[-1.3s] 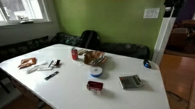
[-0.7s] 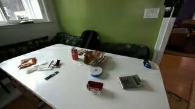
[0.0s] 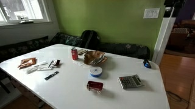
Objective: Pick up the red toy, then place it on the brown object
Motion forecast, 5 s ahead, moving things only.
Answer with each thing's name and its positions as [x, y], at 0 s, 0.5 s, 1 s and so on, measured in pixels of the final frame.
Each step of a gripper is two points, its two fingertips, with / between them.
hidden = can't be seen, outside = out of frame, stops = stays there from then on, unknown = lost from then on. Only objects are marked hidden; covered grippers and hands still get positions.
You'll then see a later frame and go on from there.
red toy wagon: [95, 87] [95, 87] [95, 87] [95, 87] [95, 87] [95, 87] [95, 87] [95, 87] [95, 87] [92, 85] [89, 82]
gripper: [174, 18]/[166, 18] [168, 17]/[160, 17] [147, 26]/[139, 28] [139, 34]/[132, 37] [139, 34]/[132, 37] [130, 50]/[126, 56] [112, 62]/[110, 69] [103, 65]/[101, 72] [100, 75]/[98, 84] [97, 79]/[96, 83] [93, 81]/[93, 81]

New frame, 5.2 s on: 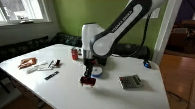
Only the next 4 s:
red toy wagon: [88, 81] [83, 70] [88, 57] [92, 53] [95, 50] [93, 52] [89, 56] [90, 57] [92, 58]
gripper: [89, 78]/[89, 79] [85, 69]/[84, 69] [90, 57]/[90, 57] [100, 54]/[99, 54] [99, 51]/[99, 51] [93, 53]/[93, 53] [92, 56]/[91, 56] [94, 57]/[93, 57] [93, 54]/[88, 52]

